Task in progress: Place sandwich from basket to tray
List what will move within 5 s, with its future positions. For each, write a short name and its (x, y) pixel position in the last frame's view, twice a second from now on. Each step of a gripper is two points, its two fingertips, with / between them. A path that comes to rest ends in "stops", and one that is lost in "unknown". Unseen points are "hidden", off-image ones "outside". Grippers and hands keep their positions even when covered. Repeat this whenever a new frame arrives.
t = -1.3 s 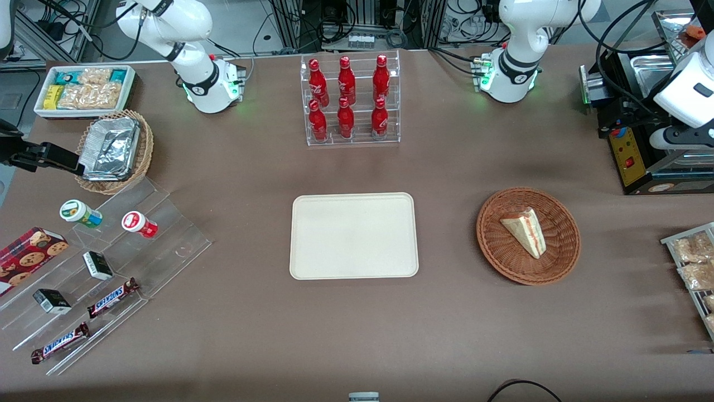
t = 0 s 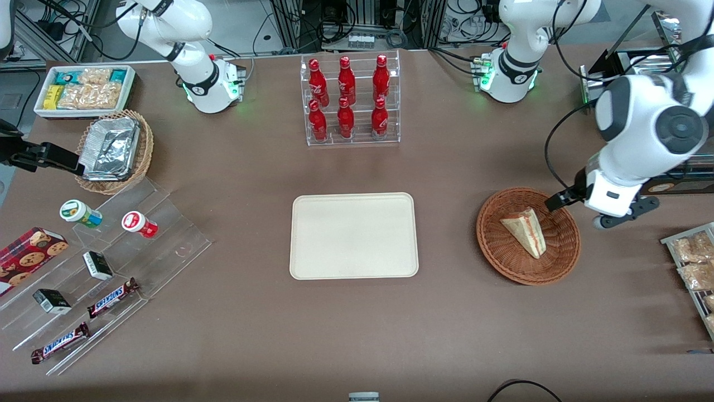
triangular sandwich: (525, 231) (525, 231) (525, 231) (525, 231) (526, 231) (528, 232) (533, 228) (513, 218) (445, 210) (381, 214) (358, 227)
gripper: (551, 208)/(582, 194) (527, 215)/(553, 198) (517, 225)/(540, 208) (512, 230)/(535, 213) (514, 228)/(532, 215) (522, 225)/(530, 219) (530, 220)/(538, 214) (512, 203)/(522, 198) (442, 190)/(453, 187) (371, 190)/(382, 189) (352, 211)/(363, 211)

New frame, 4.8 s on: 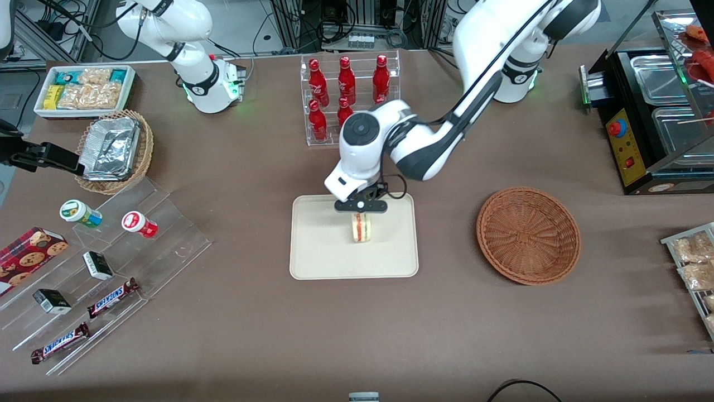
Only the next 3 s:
triangular sandwich: (360, 221) (355, 234) (352, 233) stops
gripper: (356, 202)/(366, 202) (350, 218)/(361, 218) (347, 218)/(359, 218) (336, 216)/(366, 216) (381, 210)/(416, 200) (475, 168)/(519, 159) (558, 142)/(607, 142)

